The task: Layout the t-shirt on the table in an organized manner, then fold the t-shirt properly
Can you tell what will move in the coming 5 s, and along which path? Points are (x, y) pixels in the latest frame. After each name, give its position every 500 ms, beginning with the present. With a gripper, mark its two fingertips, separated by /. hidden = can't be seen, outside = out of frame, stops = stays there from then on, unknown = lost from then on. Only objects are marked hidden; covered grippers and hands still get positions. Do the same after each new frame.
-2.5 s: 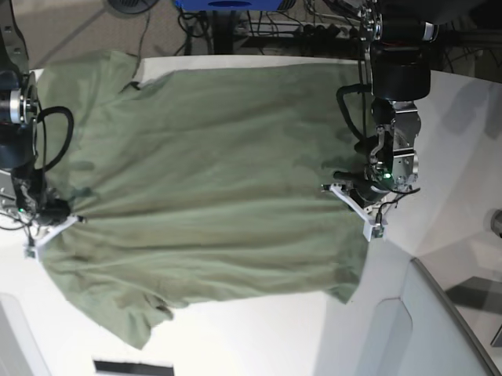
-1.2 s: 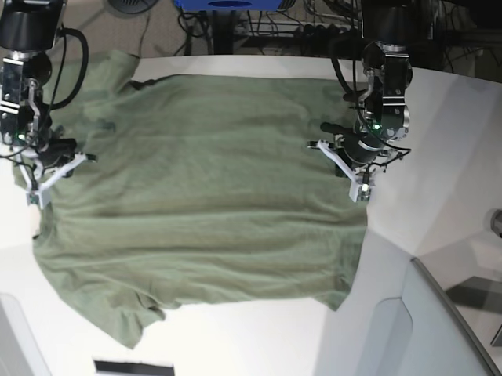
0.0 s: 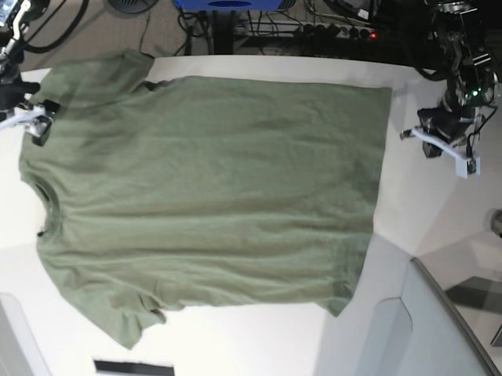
robot's left gripper: (428, 154)/(428, 154) (434, 127)/(427, 127) (432, 125)/(425, 125) (428, 122)/(421, 123) (423, 110)/(407, 112) (408, 96)/(386, 101) (369, 103)/(361, 104) (393, 98)/(385, 100) (401, 97)/(382, 101) (386, 94)/(383, 94) (380, 96)/(379, 96)
robot's right gripper: (44, 150)/(10, 135) (40, 114)/(19, 100) (42, 114)/(22, 100) (47, 116)/(32, 107) (42, 110)/(41, 109) (42, 110)/(41, 109) (42, 110)/(41, 109) (41, 110)/(41, 109) (52, 114)/(51, 114) (51, 115)/(51, 115) (47, 117)/(47, 117)

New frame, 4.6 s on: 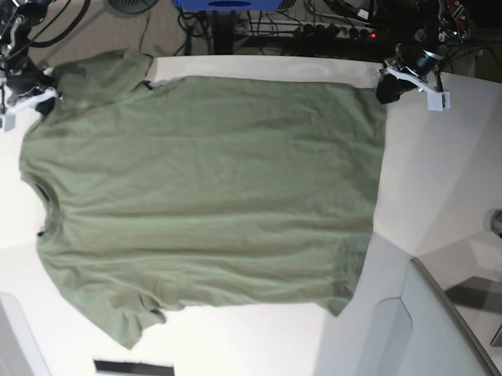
green t-shirt: (198, 192) (198, 191) (200, 187) (201, 187) (200, 197) (199, 207) (198, 211) (198, 211) (198, 211) (200, 214) (202, 218)
robot's left gripper: (384, 95)/(383, 95) (380, 92)/(379, 93) (407, 98)/(406, 98) (412, 120)/(411, 120) (402, 156)/(402, 157) (392, 167)/(391, 167) (411, 183)/(388, 190) (451, 144)/(422, 149) (450, 135)/(422, 138) stops
robot's right gripper: (51, 115)/(51, 115) (43, 122)/(42, 122) (26, 121)/(26, 121) (26, 129)/(26, 129) (33, 169)/(32, 169) (43, 178)/(43, 177) (22, 201)/(8, 196) (53, 120)/(39, 114) (69, 109)/(56, 103) (69, 116)/(69, 116) (84, 211)/(83, 211)

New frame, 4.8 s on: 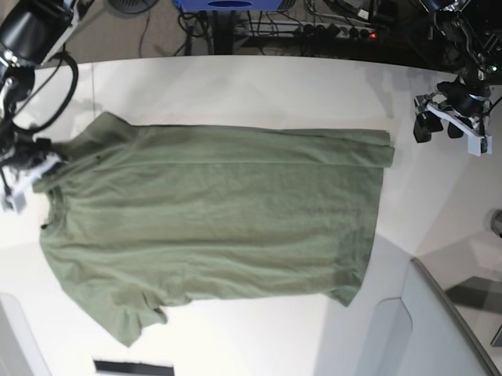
robot's left gripper: (449, 136)/(420, 140) (444, 127)/(416, 131) (444, 127)/(416, 131) (443, 127)/(415, 131) (443, 124)/(415, 127) (443, 120)/(415, 124) (443, 120)/(415, 124) (444, 119)/(415, 123) (444, 118)/(416, 122) (444, 121)/(416, 125) (444, 116)/(416, 120)
robot's right gripper: (59, 176)/(58, 176) (105, 231)/(104, 231) (112, 252)/(111, 252) (105, 274)/(85, 266) (134, 162)/(133, 162) (181, 156)/(181, 156) (188, 156)/(188, 156) (189, 199)/(189, 199) (146, 209)/(132, 215) (195, 166)/(178, 192) (196, 158)/(187, 176)

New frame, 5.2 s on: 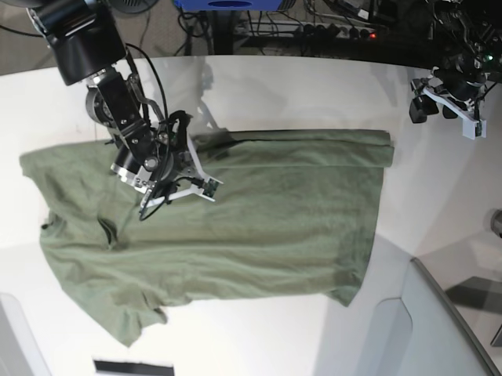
robot's left gripper: (444, 116)/(416, 120) (439, 111)/(411, 116) (439, 112)/(412, 116) (442, 112)/(414, 117) (420, 128)/(392, 130) (376, 142)/(353, 148) (379, 145)/(358, 153) (383, 150)/(364, 161) (384, 165)/(365, 175) (358, 185)/(358, 185) (378, 189)/(378, 189)
robot's right gripper: (194, 162)/(185, 180) (184, 169)/(184, 170) (182, 211)/(182, 212) (200, 197)/(190, 215) (238, 158)/(227, 178) (221, 142)/(208, 160) (222, 141)/(209, 160) (221, 129)/(208, 147) (221, 130)/(208, 147) (221, 129)/(209, 147) (196, 170)/(176, 182)

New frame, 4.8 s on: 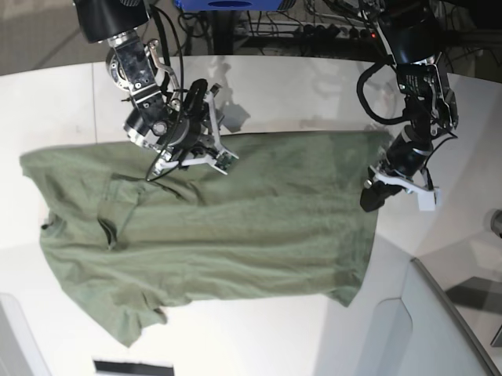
green t-shirt: (201, 221) (201, 221) (201, 221) (201, 221) (201, 221) (201, 221) (201, 221) (202, 218) (204, 208) (206, 192) (210, 181)
robot's left gripper: (368, 207)/(368, 207) (410, 150)/(387, 150) (397, 115)/(381, 118) (393, 108)/(379, 112) (397, 114)/(376, 121) (390, 132)/(372, 143) (375, 135)/(368, 139) (375, 142)/(375, 142) (380, 124)/(380, 125) (386, 112)/(386, 112) (387, 99)/(386, 99)
robot's right gripper: (221, 130)/(208, 147) (105, 193)/(74, 183) (41, 165)/(32, 145) (36, 180)/(31, 159) (42, 164)/(42, 163) (42, 164)/(42, 163) (42, 164)/(42, 163) (42, 164)/(41, 162) (34, 155)/(33, 154) (39, 133)/(39, 132) (40, 117)/(40, 116)

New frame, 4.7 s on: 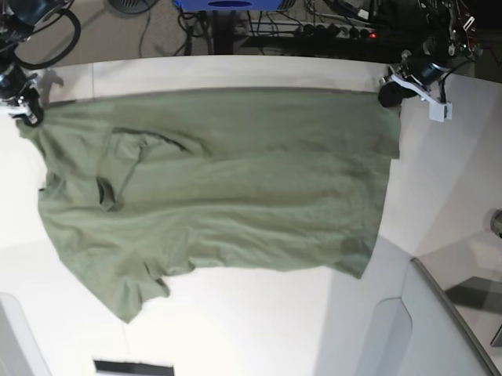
green t-shirt: (208, 185) (212, 178) (216, 171) (219, 166) stops
robot's left gripper: (386, 104)/(385, 104) (399, 97)/(399, 97) (402, 94)/(402, 94) (402, 94)/(401, 94) (431, 87)/(408, 97) (432, 123)/(432, 123) (384, 118)/(384, 118) (379, 113)/(379, 113) (370, 112)/(369, 112) (371, 112)/(371, 112) (408, 129)/(407, 129)
robot's right gripper: (36, 128)/(36, 127) (43, 108)/(43, 107) (48, 97)/(48, 97) (51, 98)/(50, 96) (33, 114)/(23, 102) (67, 136)/(66, 136) (122, 112)/(121, 111) (133, 115)/(132, 114) (136, 144)/(136, 144) (154, 164)/(154, 164) (84, 230)/(83, 230)

